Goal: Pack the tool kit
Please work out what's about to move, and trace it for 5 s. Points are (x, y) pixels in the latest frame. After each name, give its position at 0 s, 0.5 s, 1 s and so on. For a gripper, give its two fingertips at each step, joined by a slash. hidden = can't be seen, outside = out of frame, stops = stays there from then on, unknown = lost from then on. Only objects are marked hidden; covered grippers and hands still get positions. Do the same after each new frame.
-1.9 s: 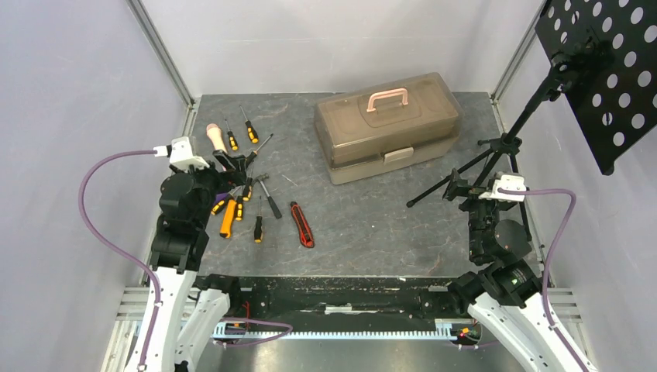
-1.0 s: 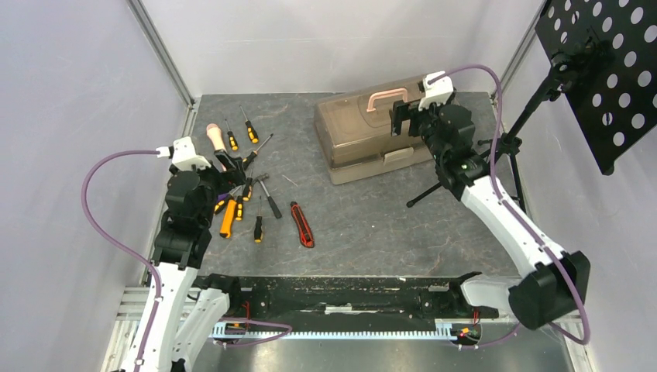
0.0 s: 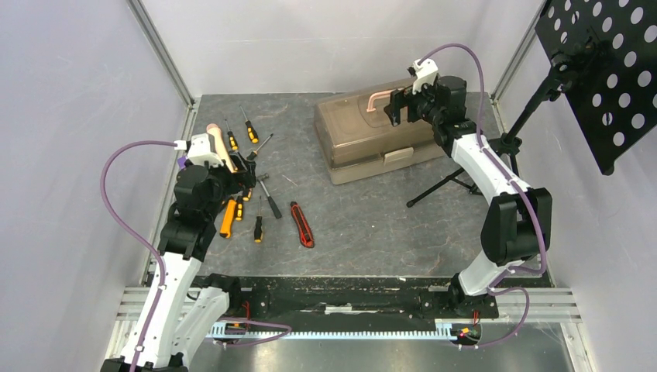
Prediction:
beige toolbox with translucent lid: (387, 127) (387, 127) (387, 127) (379, 129) (350, 135) (342, 138) (336, 141) (334, 142) (335, 145) (339, 146) (349, 152)
robot's left gripper: (226, 167)/(252, 162) (225, 167)/(252, 162) (225, 167)/(252, 162) (225, 167)/(252, 162) (226, 167)/(253, 162) (255, 156)/(278, 148) (266, 136)/(287, 125) (275, 101)/(295, 93) (263, 89)/(285, 79) (285, 152)/(303, 140) (312, 139)/(327, 128)
robot's right gripper: (386, 108)/(411, 95) (378, 118)/(402, 107) (340, 126)/(365, 118) (326, 121)/(352, 114) (285, 135)/(309, 124) (388, 108)/(416, 102) (382, 128)/(406, 126) (363, 181)/(385, 173) (371, 155)/(397, 142) (365, 134)/(387, 124) (372, 170)/(392, 160)

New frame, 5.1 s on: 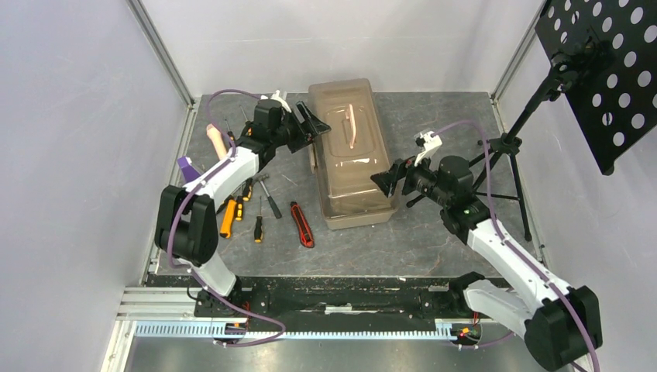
robot's left gripper: (314, 140)/(330, 129) (294, 151)/(309, 140) (282, 167)/(294, 154) (301, 165)/(308, 152) (311, 159)/(314, 147) (315, 156)/(316, 146) (317, 163)/(318, 153) (321, 162)/(321, 154) (323, 161)/(323, 152) (321, 166)/(324, 156) (315, 159)/(315, 159)
robot's right gripper: (372, 176)/(391, 166) (370, 138)/(394, 133) (367, 132)/(384, 130) (372, 131)/(384, 130) (372, 131)/(384, 130) (373, 131)/(385, 129) (373, 131)/(385, 129) (375, 130)/(387, 128) (380, 127)/(391, 125) (380, 125)/(391, 122) (373, 128)/(384, 124)

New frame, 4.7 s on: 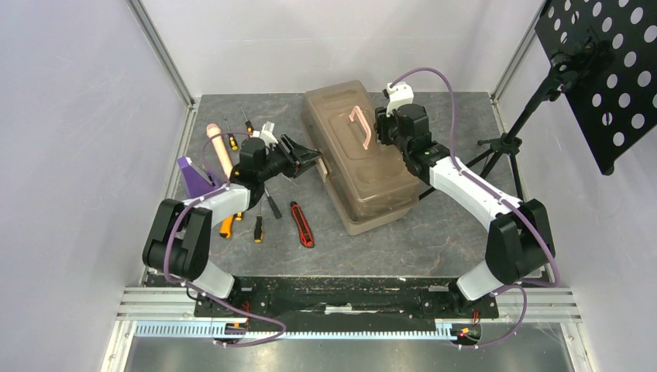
robot's left gripper: (316, 161)/(321, 154) (305, 170)/(309, 165) (309, 171)/(315, 161) (322, 170)/(325, 157) (324, 164)/(325, 154) (329, 159)/(329, 156) (333, 147)/(332, 146) (325, 167)/(324, 159) (328, 162)/(328, 154) (332, 159)/(331, 154) (329, 154)/(329, 151)
robot's right gripper: (378, 126)/(389, 123) (374, 128)/(385, 124) (383, 126)/(392, 124) (384, 126)/(393, 124) (386, 125)/(395, 124) (392, 123)/(402, 122) (389, 125)/(399, 123) (389, 124)/(399, 122) (391, 123)/(401, 121) (393, 123)/(404, 121) (397, 127)/(409, 125)

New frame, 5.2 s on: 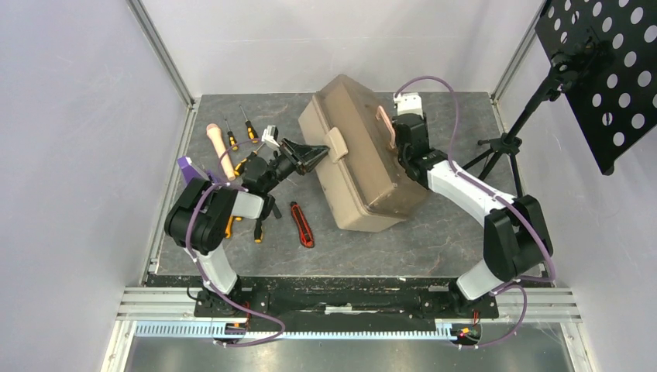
beige toolbox with translucent lid: (363, 155) (336, 169) (340, 170) (340, 170) (340, 170) (341, 170) (341, 171) (340, 170) (339, 170) (340, 170) (346, 169)
robot's left gripper: (329, 149)/(328, 147) (330, 137)/(329, 135) (319, 133)/(317, 128) (306, 144)/(323, 140) (313, 175)/(337, 180) (307, 177)/(318, 180) (309, 177)/(317, 179) (312, 172)/(318, 172) (307, 170)/(320, 171) (274, 167)/(296, 163) (276, 179)/(295, 173)
robot's right gripper: (406, 135)/(417, 133) (398, 181)/(409, 176) (402, 169)/(418, 165) (395, 167)/(412, 163) (394, 167)/(411, 162) (397, 162)/(420, 157) (381, 162)/(406, 156) (374, 164)/(403, 158) (348, 158)/(378, 148) (357, 166)/(384, 154) (368, 163)/(387, 154)

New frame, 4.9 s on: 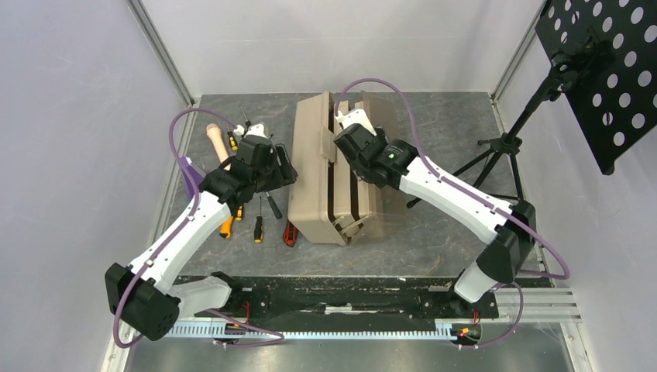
beige toolbox with translucent lid: (346, 170) (350, 168) (354, 165) (357, 155) (359, 145) (348, 147) (350, 143) (359, 133) (362, 129) (364, 126) (373, 124)
robot's left gripper: (275, 179)/(295, 173) (286, 181)/(303, 173) (294, 181)/(309, 172) (306, 171)/(318, 161) (290, 181)/(304, 168) (286, 186)/(300, 174) (289, 191)/(295, 186) (297, 177)/(297, 177) (300, 170)/(300, 170) (303, 166)/(303, 166) (308, 166)/(308, 166)
robot's right gripper: (368, 163)/(387, 154) (376, 157)/(386, 150) (383, 152)/(383, 152) (373, 135)/(373, 135) (368, 116)/(369, 115) (366, 112)/(367, 111) (377, 104)/(378, 104) (410, 99)/(411, 98) (422, 97)/(423, 96) (423, 96)/(440, 91) (430, 98)/(457, 94)

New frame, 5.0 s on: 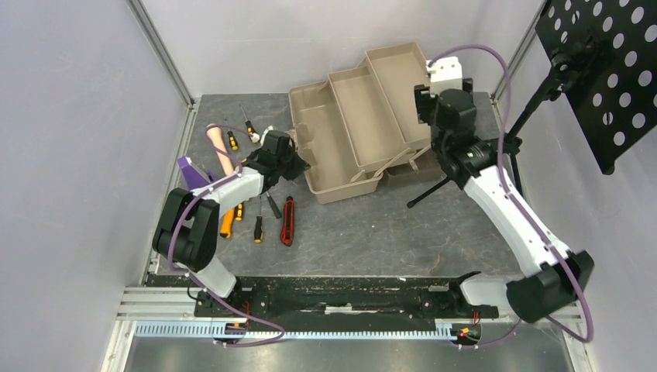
red utility knife: (287, 221) (287, 221) (287, 221) (287, 221) (288, 221) (288, 220) (288, 214) (286, 207) (307, 165) (323, 151) (331, 156)
robot's left gripper: (308, 166)/(308, 166) (309, 167)/(310, 166) (276, 151)/(295, 141) (275, 207)/(299, 203) (278, 231)/(299, 229) (286, 232)/(297, 231) (288, 226)/(299, 223) (285, 219)/(296, 216) (304, 167)/(315, 163) (327, 160)/(337, 157) (331, 168)/(340, 165)
robot's right gripper: (430, 99)/(457, 95) (415, 141)/(446, 136) (430, 161)/(466, 155) (450, 175)/(486, 177) (455, 179)/(491, 184) stops

